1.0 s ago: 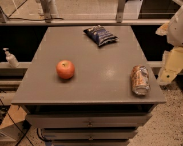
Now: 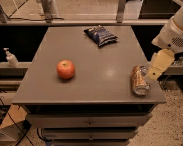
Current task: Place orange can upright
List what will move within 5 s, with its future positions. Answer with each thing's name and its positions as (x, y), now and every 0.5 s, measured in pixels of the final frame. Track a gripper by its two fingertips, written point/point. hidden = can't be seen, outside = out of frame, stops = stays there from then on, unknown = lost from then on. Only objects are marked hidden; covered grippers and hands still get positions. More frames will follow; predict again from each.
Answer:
orange can: (141, 80) (141, 80) (141, 80) (141, 80) (142, 80) (146, 81) (147, 78) (145, 74) (143, 68) (142, 63) (141, 61)
robot gripper: (149, 80)/(154, 67) (139, 77)/(148, 66) (136, 76)/(145, 66) (133, 79)/(146, 70) (130, 85)/(148, 75) (132, 84)/(150, 75) (133, 77)/(148, 70) (133, 70)/(144, 63) (132, 63)/(140, 56) (132, 59)/(136, 50) (132, 57)/(134, 47)

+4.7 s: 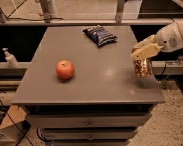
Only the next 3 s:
orange can: (142, 62) (141, 61) (140, 60) (137, 60) (136, 61) (134, 64) (133, 67)
robot gripper: (133, 57)/(135, 48) (132, 57)/(134, 47) (131, 58)/(132, 46) (130, 58)/(131, 44) (131, 61)/(133, 42) (133, 65)/(137, 39) (135, 69)/(140, 36)

